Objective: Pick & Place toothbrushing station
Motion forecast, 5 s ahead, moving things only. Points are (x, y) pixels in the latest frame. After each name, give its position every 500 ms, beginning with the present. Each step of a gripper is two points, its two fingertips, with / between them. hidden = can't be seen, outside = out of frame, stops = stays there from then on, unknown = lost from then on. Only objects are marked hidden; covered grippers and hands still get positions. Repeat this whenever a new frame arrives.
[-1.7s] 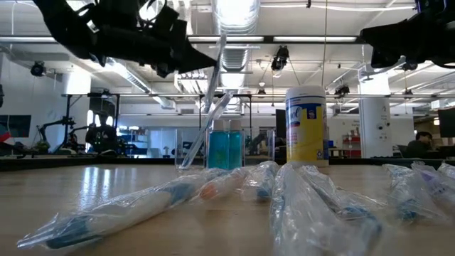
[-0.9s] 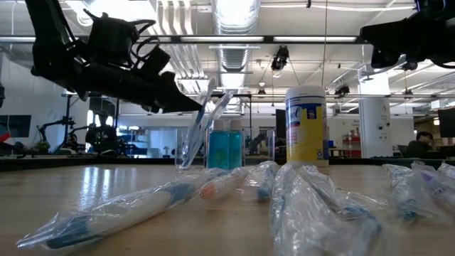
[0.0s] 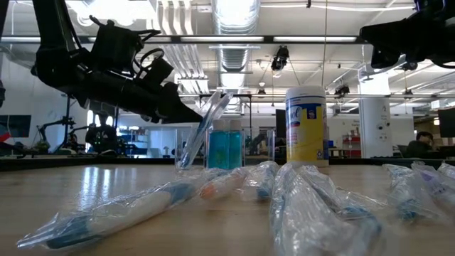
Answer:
robot's left gripper: (200, 119)/(202, 119) (197, 97)/(201, 95) (168, 23)/(162, 16) (141, 19)/(141, 19) (133, 31)/(133, 31) (126, 58)/(126, 58) (123, 69)/(123, 68) (123, 69)/(123, 68) (123, 62)/(122, 62) (121, 68)/(120, 68) (116, 70)/(115, 70)
robot's right gripper: (360, 31)/(360, 31) (360, 31)/(360, 31) (360, 31)/(360, 31) (360, 31)/(360, 31) (360, 31)/(360, 31) (361, 33)/(361, 33) (360, 29)/(360, 29) (333, 44)/(333, 44) (315, 68)/(315, 68) (286, 101)/(286, 102) (244, 121)/(255, 126)

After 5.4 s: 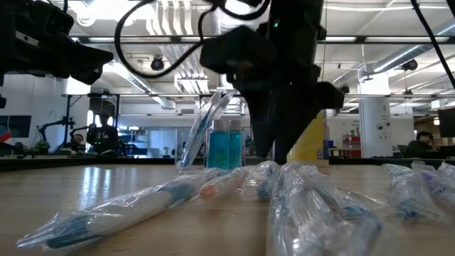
wrapped blue and white toothbrush: (261, 181) (265, 181) (271, 180) (272, 169) hidden hidden hidden hidden (370, 35) (370, 38) (370, 31)
wrapped blue and white toothbrush: (307, 215) (308, 215) (293, 214) (304, 195) stops
wrapped blue and white toothbrush: (336, 197) (339, 198) (352, 198) (373, 196) stops
wrapped blue and white toothbrush: (408, 193) (408, 193) (410, 193) (427, 194) stops
robot's left gripper: (112, 67)/(112, 67) (111, 67)/(110, 66) (109, 69)/(107, 69) (108, 69)/(107, 69) (108, 69)/(108, 69) (109, 70)/(108, 69) (109, 71)/(108, 70) (109, 71)/(108, 70) (109, 71)/(108, 70) (108, 82)/(107, 81) (108, 82)/(107, 81)
robot's right gripper: (263, 154)/(279, 157) (262, 165)/(277, 166) (268, 182)/(278, 181) (265, 168)/(266, 168) (258, 86)/(258, 86) outside outside (360, 2)/(359, 3) (367, 27)/(367, 28) stops

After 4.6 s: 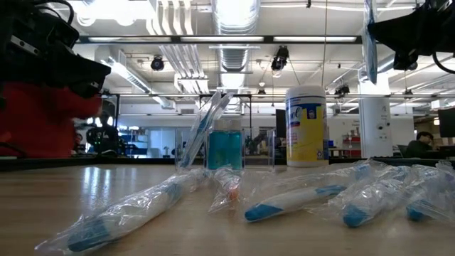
wrapped blue and white toothbrush: (370, 38) (370, 29) (345, 8) (295, 2) (265, 20) (253, 44) (255, 67) (257, 91) (258, 108) (258, 113) (257, 119)
robot's right gripper: (367, 29)/(367, 29) (369, 18)/(368, 19) outside outside outside (247, 37)/(247, 37) (252, 75)/(252, 75) (253, 91)/(254, 91) (253, 103)/(254, 103) (253, 115)/(254, 115) (252, 115)/(255, 116)

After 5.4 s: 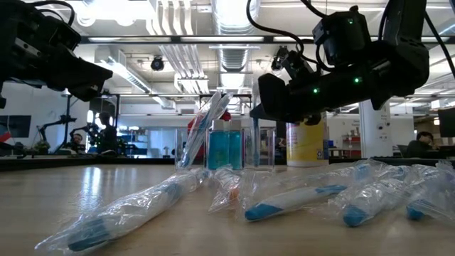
robot's left gripper: (109, 88)/(107, 87) (109, 88)/(107, 87) (108, 87)/(108, 87) (108, 87)/(108, 87) (109, 86)/(108, 85) (111, 79)/(110, 78) (114, 81)/(114, 81) (120, 85)/(120, 85) (133, 32)/(133, 32) (166, 5)/(166, 4) (185, 79)/(190, 71)
robot's right gripper: (250, 114)/(257, 116) (249, 83)/(259, 88) outside outside (350, 5)/(350, 5) (355, 29)/(355, 30) (372, 7)/(372, 7) (384, 8)/(384, 8) (385, 3)/(385, 3) (384, 8)/(384, 8) (383, 11)/(383, 11)

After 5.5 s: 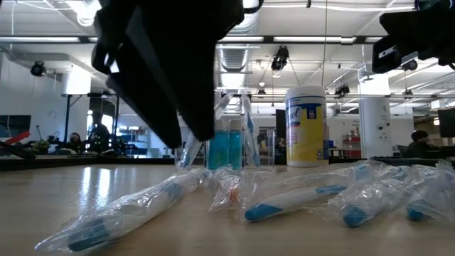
wrapped blue and white toothbrush: (128, 212) (122, 212) (117, 211) (114, 194) (111, 172) (72, 55) (74, 6) (92, 25) (93, 29) (94, 20) (101, 21)
robot's left gripper: (175, 147)/(204, 139) (169, 164)/(204, 164) (149, 193)/(182, 199) (152, 200)/(166, 205) (167, 187)/(168, 188) outside outside outside (97, 25)/(97, 25) outside outside
robot's right gripper: (382, 18)/(382, 18) (380, 27)/(380, 27) (379, 31)/(379, 31) (379, 31)/(379, 31) (379, 31)/(379, 31) (380, 36)/(380, 36) (380, 20)/(380, 20) (380, 16)/(380, 16) (380, 17)/(380, 17) (388, 12)/(388, 12) (397, 2)/(397, 2)

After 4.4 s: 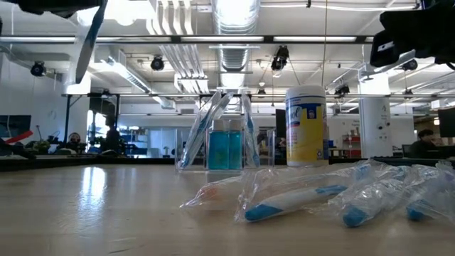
wrapped blue and white toothbrush: (93, 28) (100, 21) (130, 15) hidden hidden hidden (164, 9) (205, 16) (234, 26) (252, 50) (265, 88)
robot's left gripper: outside outside outside outside outside outside outside outside (238, 7)/(238, 7) (257, 42)/(257, 42) (270, 69)/(270, 69)
robot's right gripper: (382, 16)/(382, 17) (397, 3)/(397, 3) (397, 3)/(397, 3) outside stops

